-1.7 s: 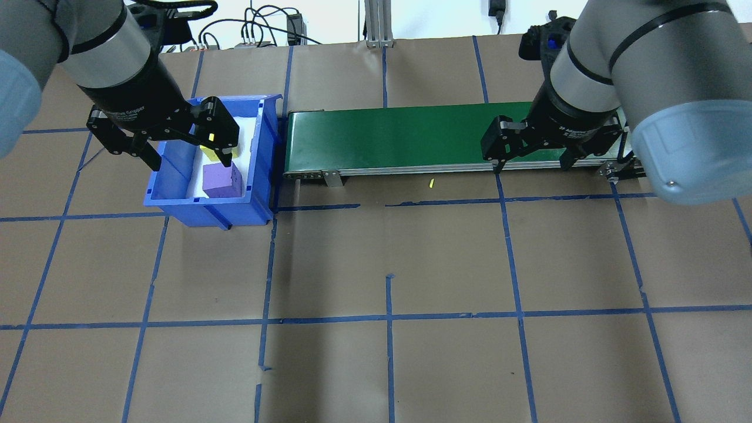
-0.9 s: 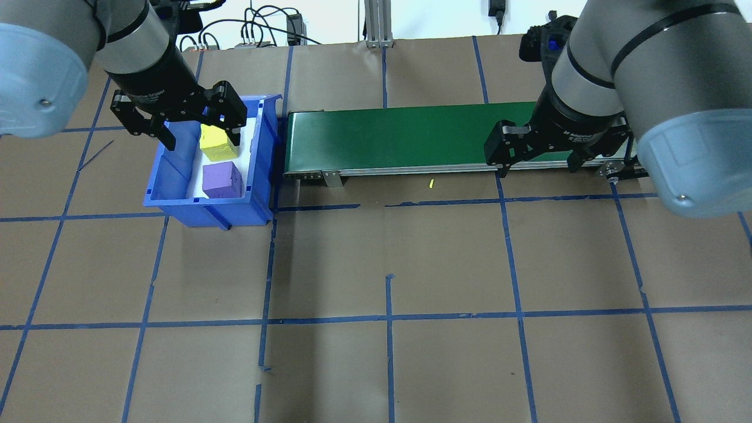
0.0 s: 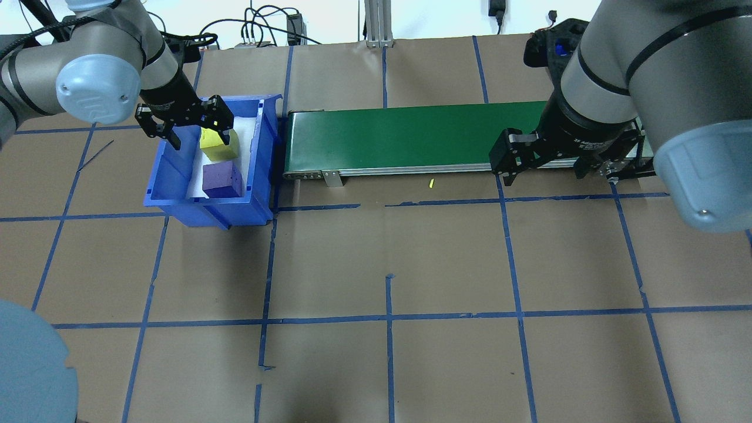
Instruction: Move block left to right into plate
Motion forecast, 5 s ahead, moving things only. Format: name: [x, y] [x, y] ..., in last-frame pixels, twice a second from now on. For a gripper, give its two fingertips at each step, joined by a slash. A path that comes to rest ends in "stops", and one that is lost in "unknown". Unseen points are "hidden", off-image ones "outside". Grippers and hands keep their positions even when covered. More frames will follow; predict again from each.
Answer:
purple block: [222, 180] [222, 180] [220, 180] [208, 140] [249, 113] [298, 126] [318, 137] [328, 137] [342, 137] [356, 136] [372, 136]
robot's left gripper: [181, 146]/[226, 141] [195, 172]/[234, 168] [215, 183]/[229, 181] [198, 147]/[213, 145] [239, 108]/[255, 106] [294, 121]/[314, 119] [294, 139]/[336, 137] [285, 121]/[331, 119] [233, 113]/[285, 109] [172, 126]/[231, 121] [145, 138]/[210, 135]
robot's right gripper: [508, 179]/[575, 173] [510, 185]/[575, 179] [525, 181]/[589, 175] [535, 180]/[599, 175] [537, 179]/[601, 174] [537, 179]/[601, 174] [537, 172]/[600, 167] [507, 139]/[563, 138] [467, 113]/[513, 117] [450, 104]/[492, 113] [443, 105]/[484, 118]

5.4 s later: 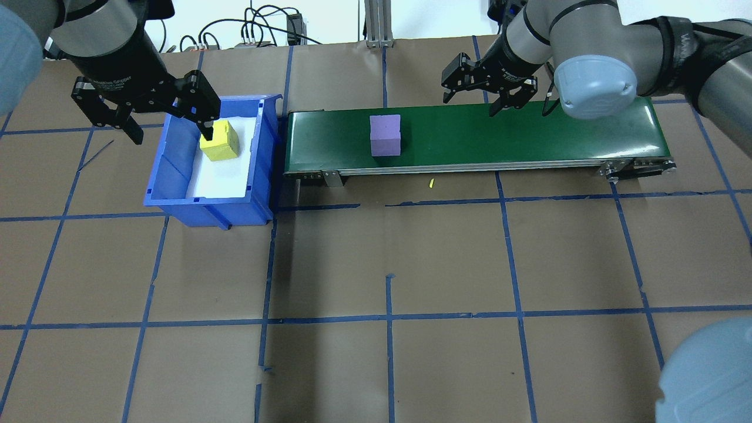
purple block: [385, 135] [401, 135] [417, 134] [432, 134] [447, 133] [461, 133] [476, 133] [570, 111] [709, 141] hidden hidden
yellow block: [219, 141] [219, 141] [219, 141] [219, 141] [219, 141] [219, 141] [219, 141] [219, 141] [219, 141] [216, 134] [213, 117]
robot's left gripper: [143, 139]/[208, 135] [143, 139]/[208, 136] [157, 118]/[216, 116] [172, 104]/[221, 102] [195, 125]/[237, 121] [201, 131]/[241, 128] [197, 133]/[238, 131] [202, 137]/[237, 135] [208, 140]/[236, 138] [215, 137]/[227, 136] [204, 116]/[219, 114]
robot's right gripper: [446, 99]/[489, 112] [445, 115]/[487, 127] [444, 118]/[485, 130] [444, 117]/[485, 130] [443, 117]/[484, 129] [443, 120]/[482, 131] [467, 129]/[475, 130] [541, 109]/[550, 106] [712, 132]/[721, 126] outside outside

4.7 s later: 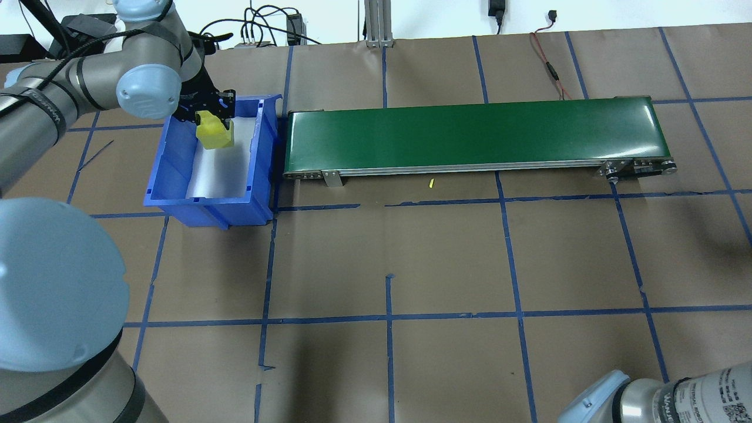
yellow block: [214, 129] [223, 110] [284, 114] [321, 127] [331, 128] [343, 128] [359, 127] [374, 127] [389, 126] [405, 126] [421, 125]
robot's left gripper: [210, 129]/[223, 128] [213, 107]/[228, 105] [283, 109]/[299, 108] [300, 124]/[341, 123] [279, 109]/[325, 109] [172, 114]/[230, 113] [117, 149]/[183, 147] [122, 155]/[189, 154] [122, 148]/[189, 146] [124, 137]/[190, 135] [128, 135]/[193, 133]
robot's right gripper: outside outside outside [615, 142]/[662, 135] [532, 114]/[579, 116] [521, 119]/[567, 121] [520, 130]/[568, 132] [505, 128]/[554, 129] [475, 117]/[521, 124] [452, 101]/[493, 114] [438, 98]/[476, 113]

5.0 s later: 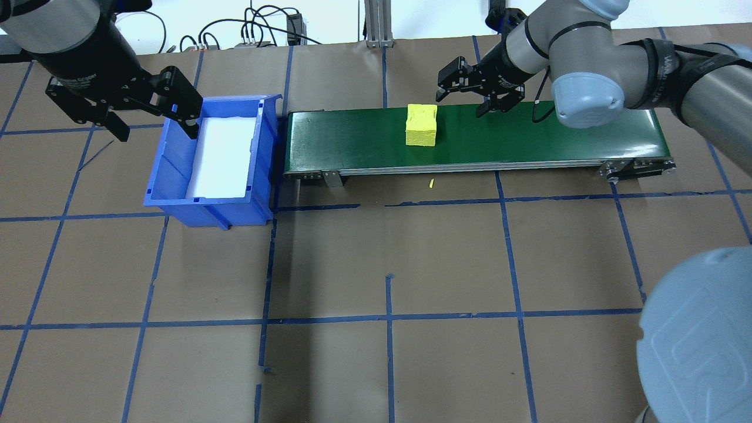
yellow block: [421, 125] [438, 125] [454, 125] [475, 125] [560, 112] hidden hidden hidden hidden hidden hidden
robot's right gripper: [438, 98]/[476, 113] [435, 102]/[471, 118] [435, 113]/[464, 126] [457, 124]/[471, 129] [546, 115]/[563, 110] [739, 170]/outside outside outside outside outside outside

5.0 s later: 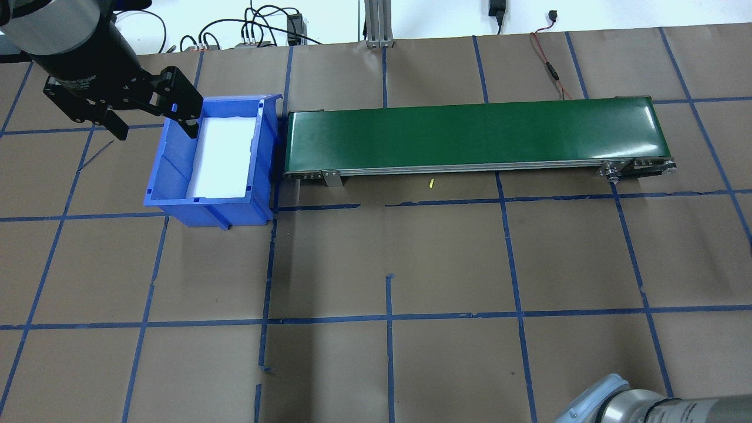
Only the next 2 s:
robot's right gripper: outside [747, 167]/outside [607, 118]/[669, 118] [518, 118]/[577, 122] [490, 126]/[548, 132]

